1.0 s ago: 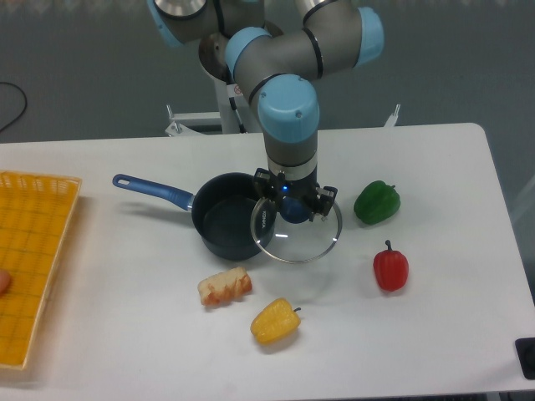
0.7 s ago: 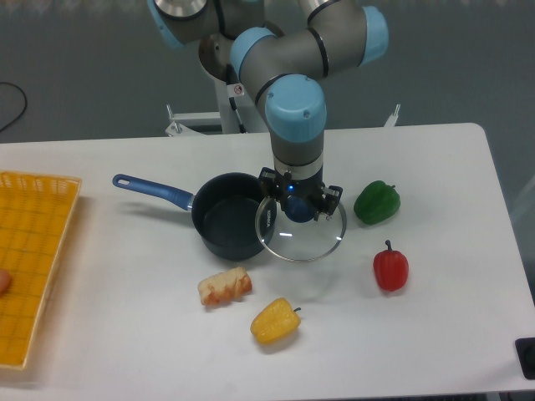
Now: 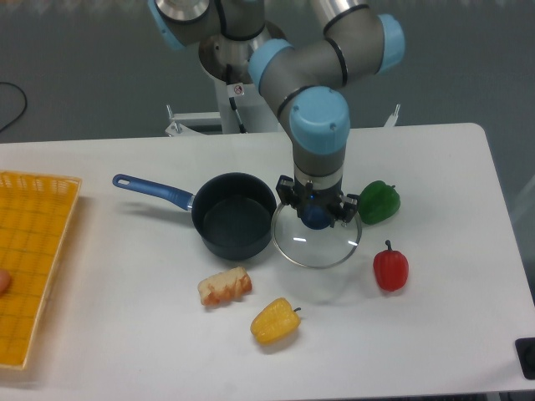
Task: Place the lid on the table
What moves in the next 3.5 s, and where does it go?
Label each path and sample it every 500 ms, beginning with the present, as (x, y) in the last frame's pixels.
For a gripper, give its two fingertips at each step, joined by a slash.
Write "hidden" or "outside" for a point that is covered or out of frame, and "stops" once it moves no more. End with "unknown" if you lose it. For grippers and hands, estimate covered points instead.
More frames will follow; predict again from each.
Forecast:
glass lid with blue knob: (316, 234) (318, 246) (320, 259) (318, 264) (317, 265) stops
gripper: (333, 221)/(305, 213) (331, 233)/(304, 225) (335, 249)/(309, 241) (333, 254)/(308, 246) (332, 255)/(306, 246) (330, 256)/(304, 247) (331, 258)/(301, 248) (344, 257)/(302, 244)

